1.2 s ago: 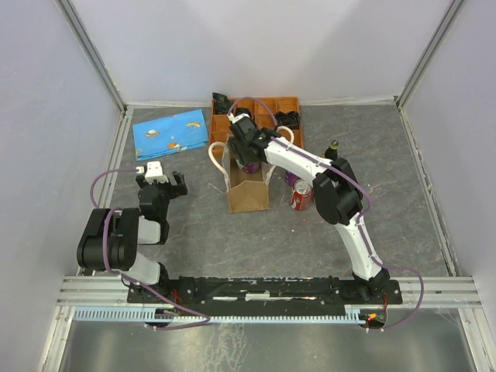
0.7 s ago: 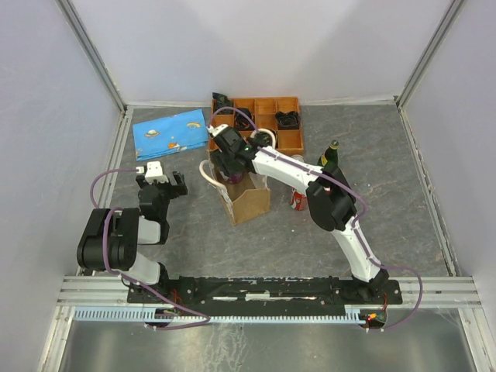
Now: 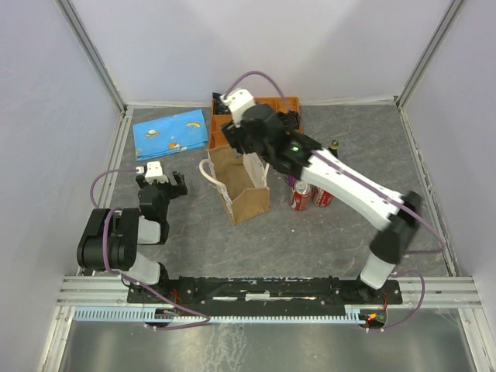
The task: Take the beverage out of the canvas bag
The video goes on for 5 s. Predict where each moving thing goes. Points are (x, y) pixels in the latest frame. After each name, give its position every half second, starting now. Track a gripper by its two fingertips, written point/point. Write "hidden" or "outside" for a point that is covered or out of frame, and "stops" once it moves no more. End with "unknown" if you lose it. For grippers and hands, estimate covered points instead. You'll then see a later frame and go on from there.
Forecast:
purple soda can: hidden hidden hidden (262, 188) (263, 186) (274, 179) (278, 180) (278, 174) (276, 174) (273, 178) (273, 178)
tan canvas bag: (238, 182) (238, 182) (238, 182) (232, 182) (228, 182) (227, 181) (224, 181) (222, 181) (222, 181) (220, 181) (218, 183)
purple soda can: (294, 172) (294, 172) hidden hidden hidden hidden hidden (303, 164) hidden hidden hidden
robot's right gripper: (233, 139)/(252, 125) (277, 134)/(299, 124) (278, 158)/(298, 148) (261, 184)/(279, 173) (254, 191)/(271, 180) (270, 180)/(288, 171) (270, 181)/(287, 173) (274, 176)/(290, 169) (272, 172)/(289, 165) (265, 184)/(284, 174) (265, 179)/(288, 168)

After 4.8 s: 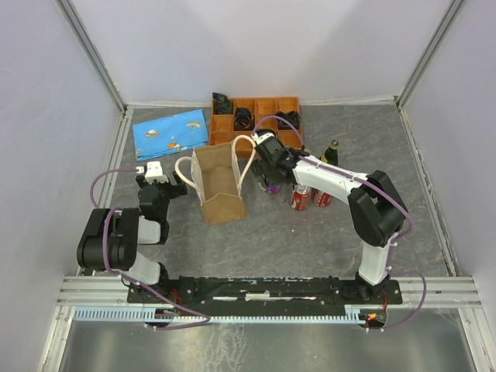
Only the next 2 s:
robot's right gripper: (266, 185)/(288, 173) (272, 159)/(298, 148) (359, 136)/(390, 142) (401, 151)/(429, 167) (408, 153)/(434, 171)

